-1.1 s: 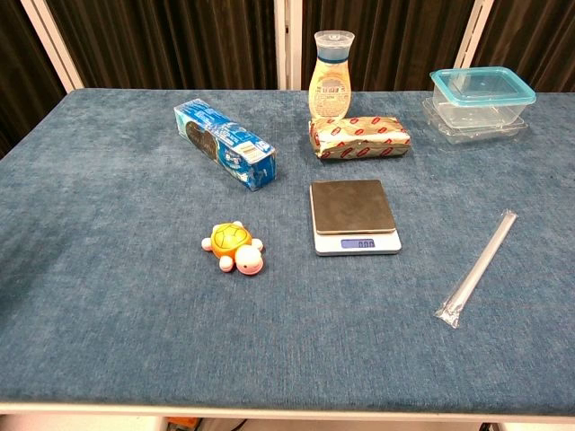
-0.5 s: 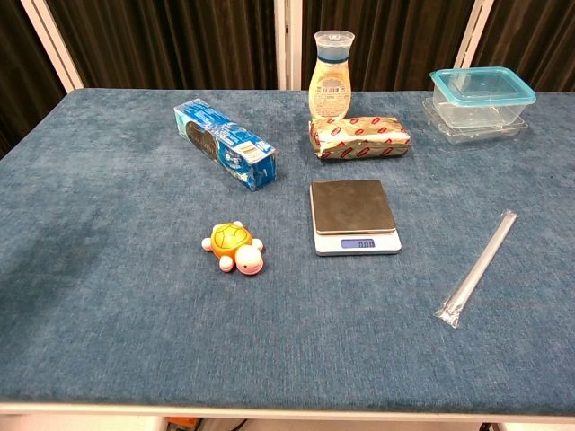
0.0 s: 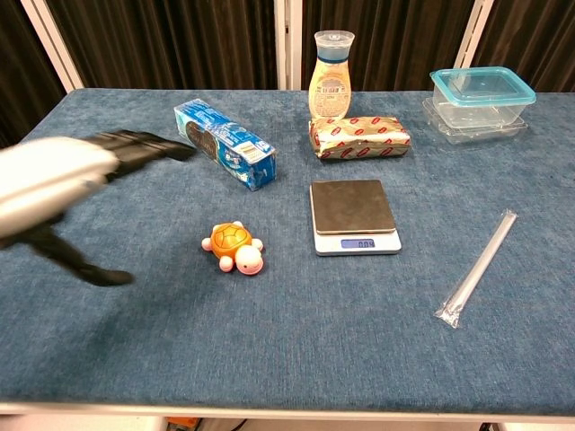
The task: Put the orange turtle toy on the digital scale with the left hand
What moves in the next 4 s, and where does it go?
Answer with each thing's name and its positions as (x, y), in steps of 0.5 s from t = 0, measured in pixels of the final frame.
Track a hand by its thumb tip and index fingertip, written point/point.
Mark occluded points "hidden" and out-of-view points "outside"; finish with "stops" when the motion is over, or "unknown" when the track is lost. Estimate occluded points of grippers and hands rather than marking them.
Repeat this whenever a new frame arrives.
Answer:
orange turtle toy: (234, 247) (234, 247) (231, 250) (230, 239) (272, 212) (338, 199) (360, 195) (361, 199) (361, 199)
left robot hand: (131, 278)/(194, 153) (211, 282)/(260, 191) (229, 277)/(256, 225) (241, 254)/(256, 224) (288, 222)/(292, 197) (356, 206)/(356, 184) (376, 206)/(382, 171) (352, 206)/(374, 136) (318, 187)/(351, 101)

